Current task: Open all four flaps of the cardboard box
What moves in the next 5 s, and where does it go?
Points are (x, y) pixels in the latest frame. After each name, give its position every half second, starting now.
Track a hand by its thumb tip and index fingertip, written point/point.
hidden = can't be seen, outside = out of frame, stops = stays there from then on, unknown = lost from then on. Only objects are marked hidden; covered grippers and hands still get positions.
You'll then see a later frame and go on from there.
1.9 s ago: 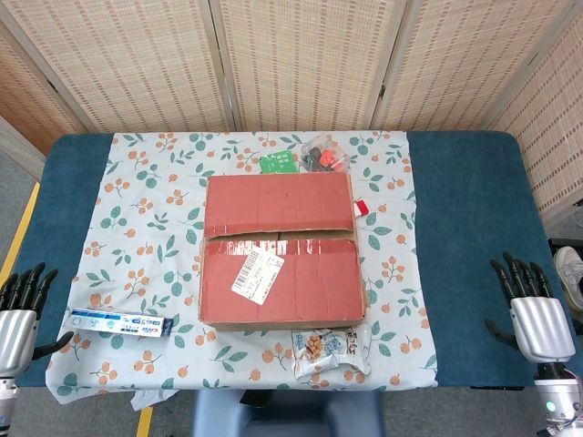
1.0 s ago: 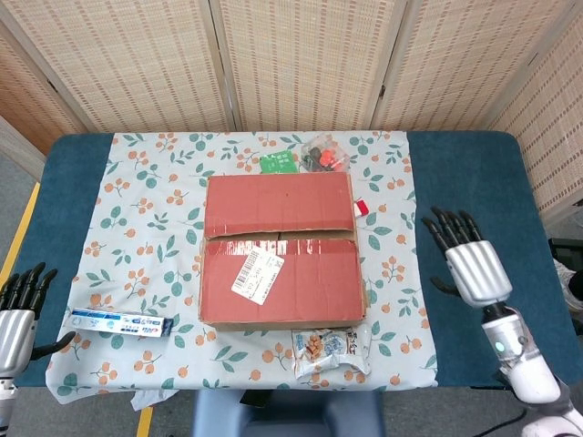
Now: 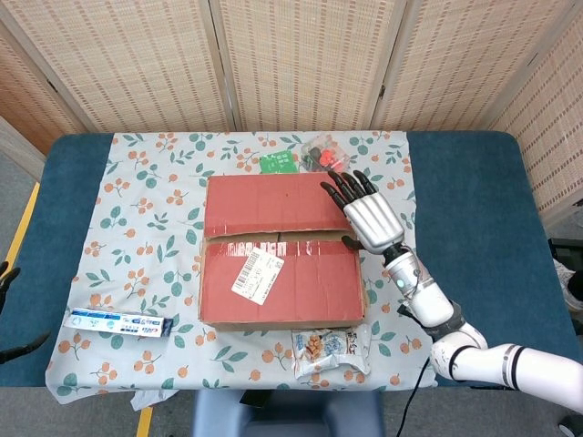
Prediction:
left robot hand: (49, 333)/(19, 269) (45, 331)/(13, 268) (45, 330)/(15, 267) (42, 327)/(12, 266) (46, 326)/(17, 265) (52, 322)/(25, 262) (50, 323)/(24, 262) (48, 322)/(21, 262) (49, 321)/(22, 261) (50, 322)/(23, 262) (55, 321)/(33, 262)
right robot hand: (343, 239)/(321, 183) (336, 220)/(314, 159) (340, 184)/(325, 119) (348, 157)/(343, 93) (354, 199)/(344, 133) (355, 244)/(348, 180) (346, 258)/(338, 196) (343, 260)/(328, 199) (343, 258)/(327, 198) (348, 270)/(328, 210) (366, 292)/(341, 219)

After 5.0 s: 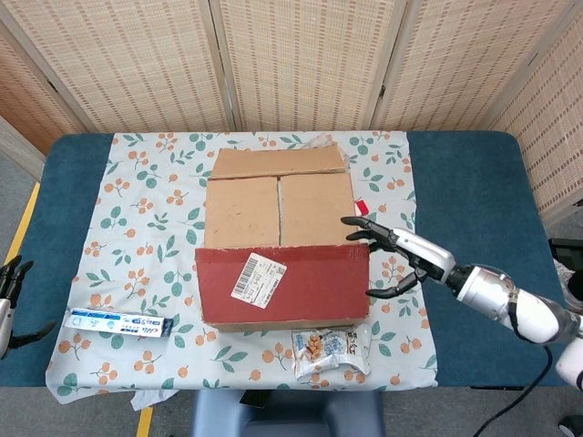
red cardboard box: (283, 251) (283, 251) (283, 251) (283, 251) (283, 251) (283, 251) (283, 251) (283, 251) (288, 252) (295, 252) (297, 251)
left robot hand: (55, 321)/(33, 262) (63, 324)/(42, 263) (65, 325)/(44, 265) (59, 327)/(35, 266) (48, 328)/(18, 269) (42, 327)/(11, 268) (36, 323)/(5, 268) (36, 322)/(6, 267) (39, 321)/(11, 267) (53, 321)/(32, 268) (63, 318)/(44, 265)
right robot hand: (366, 292)/(341, 219) (394, 370)/(366, 288) (399, 391)/(386, 339) (355, 312)/(344, 281) (287, 289)/(294, 267) (270, 286)/(283, 262) (266, 285)/(280, 262) (273, 283)/(283, 258) (286, 272)/(298, 247) (336, 255)/(353, 232) (420, 242)/(416, 241)

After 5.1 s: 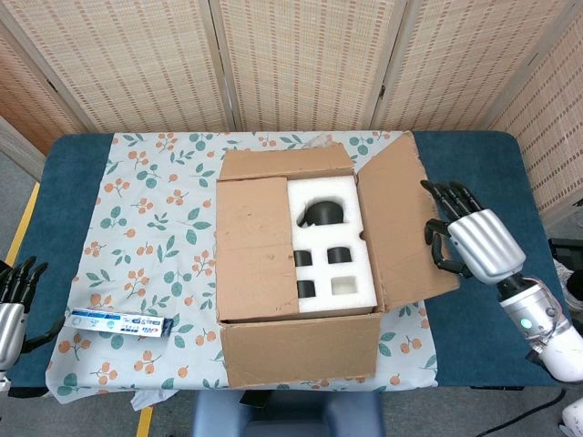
left robot hand: (65, 318)/(46, 264) (70, 309)/(55, 258) (133, 265)/(160, 247) (215, 243)/(237, 240) (276, 239)/(294, 240) (295, 242)/(311, 243) (289, 242)/(300, 246) (284, 243)/(293, 245) (276, 235)/(287, 231) (265, 221)/(278, 212) (240, 209)/(253, 198)
right robot hand: (436, 239)/(428, 243) (443, 285)/(456, 258) (489, 303)/(499, 274) (541, 295)/(550, 267) (568, 286)/(578, 259) outside outside outside (563, 289)/(575, 261) (558, 292)/(565, 262) (541, 295)/(544, 266)

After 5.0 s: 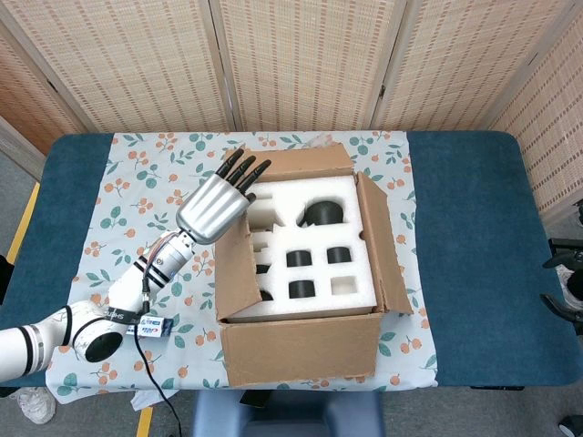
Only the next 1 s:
left robot hand: (240, 209)/(253, 198) (189, 197)/(204, 188) (121, 216)/(141, 187)
right robot hand: (541, 295)/(544, 266) (531, 296)/(534, 267) (527, 292)/(534, 263)

